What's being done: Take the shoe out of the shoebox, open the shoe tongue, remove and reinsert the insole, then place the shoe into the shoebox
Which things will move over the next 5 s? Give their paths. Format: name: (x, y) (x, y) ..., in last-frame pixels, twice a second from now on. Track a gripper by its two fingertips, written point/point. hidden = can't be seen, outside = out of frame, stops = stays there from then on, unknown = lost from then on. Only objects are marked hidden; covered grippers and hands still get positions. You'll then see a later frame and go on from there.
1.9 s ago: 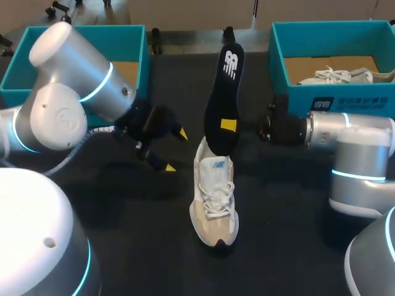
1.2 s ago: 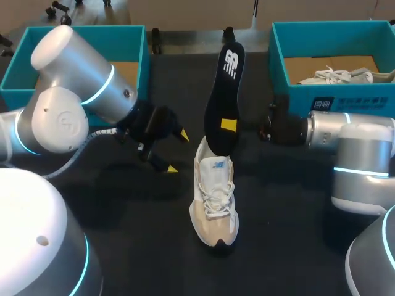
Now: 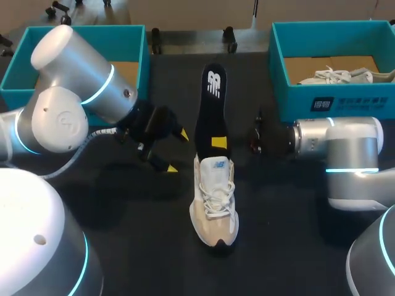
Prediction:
black insole: (212, 120) (210, 134) (211, 140) (211, 138) (211, 137) (212, 139) (211, 149) (211, 152) (211, 155) (212, 162) (212, 170)
robot's right gripper: (212, 141)/(212, 141) (210, 155)/(210, 155) (210, 161)/(210, 161) (210, 158)/(210, 156) (210, 151)/(210, 148) (212, 145)/(212, 144) (212, 158)/(213, 158) (212, 153)/(212, 152) (210, 148)/(210, 148) (209, 163)/(209, 163) (207, 157)/(207, 155)

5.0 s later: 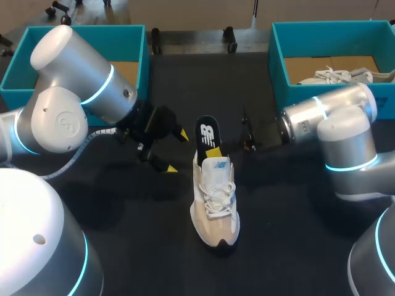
black insole: (212, 170) (213, 178) (214, 186) (214, 186) (214, 193) (214, 193) (214, 193) (215, 192) (217, 191) stops
robot's right gripper: (207, 157)/(207, 155) (210, 159)/(210, 159) (208, 171)/(208, 170) (208, 160)/(209, 159) (209, 172)/(209, 172) (204, 165)/(206, 163) (204, 151)/(206, 148) (206, 148)/(207, 148) (202, 152)/(204, 151) (199, 147)/(202, 143) (198, 137)/(200, 133)

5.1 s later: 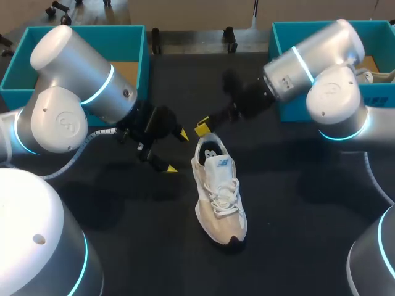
robot's left gripper: (184, 142)/(175, 170) (184, 142)/(175, 170) (184, 142)/(175, 170) (184, 142)/(175, 170) (173, 132)/(163, 160) (157, 112)/(146, 140) (146, 98)/(138, 125) stops
robot's right gripper: (197, 133)/(200, 129) (204, 125)/(206, 122) (216, 121)/(216, 121) (217, 121)/(217, 121) (221, 128)/(221, 128) (215, 144)/(215, 144) (212, 156)/(212, 156) (213, 166)/(213, 166) (213, 173)/(213, 173) (216, 159)/(216, 159) (215, 163)/(215, 163)

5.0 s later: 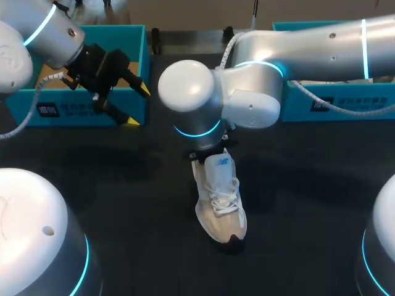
robot's right gripper: (215, 163)/(215, 163) (213, 162)/(213, 162) (221, 161)/(221, 161) (216, 166)/(216, 166) (213, 162)/(213, 162) (213, 158)/(213, 158) (213, 161)/(213, 161) (211, 159)/(211, 159) (217, 166)/(217, 166) (210, 171)/(226, 167) (205, 171)/(231, 164)

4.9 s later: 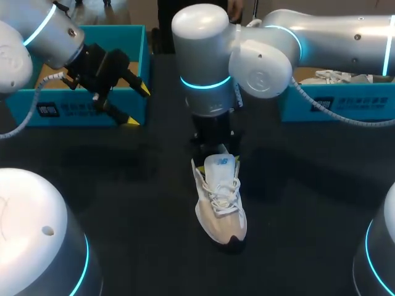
robot's right gripper: (205, 171)/(230, 164) (203, 172)/(234, 164) (203, 171)/(234, 162) (202, 173)/(235, 163) (207, 179)/(228, 174) (211, 176)/(225, 173) (214, 171)/(222, 169) (216, 174)/(222, 173) (216, 172)/(224, 170) (220, 172)/(229, 170) (218, 174)/(226, 172)

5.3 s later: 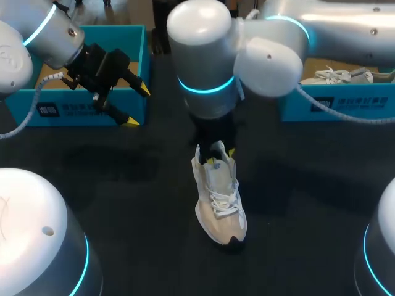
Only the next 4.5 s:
white and beige sneaker: (218, 191) (218, 191) (218, 191) (218, 191) (218, 191) (218, 191) (218, 191) (217, 190) (214, 189) (216, 179)
black insole: (218, 193) (218, 193) (218, 193) (218, 193) (218, 193) (218, 193) (218, 193) (217, 192) (214, 191) (216, 181)
robot's right gripper: (213, 163)/(227, 157) (199, 159)/(226, 138) (200, 159)/(220, 134) (205, 150)/(211, 120) (212, 147)/(207, 121) (211, 153)/(206, 127) (210, 154)/(207, 133) (213, 149)/(210, 137) (211, 147)/(211, 144) (212, 135)/(211, 131)

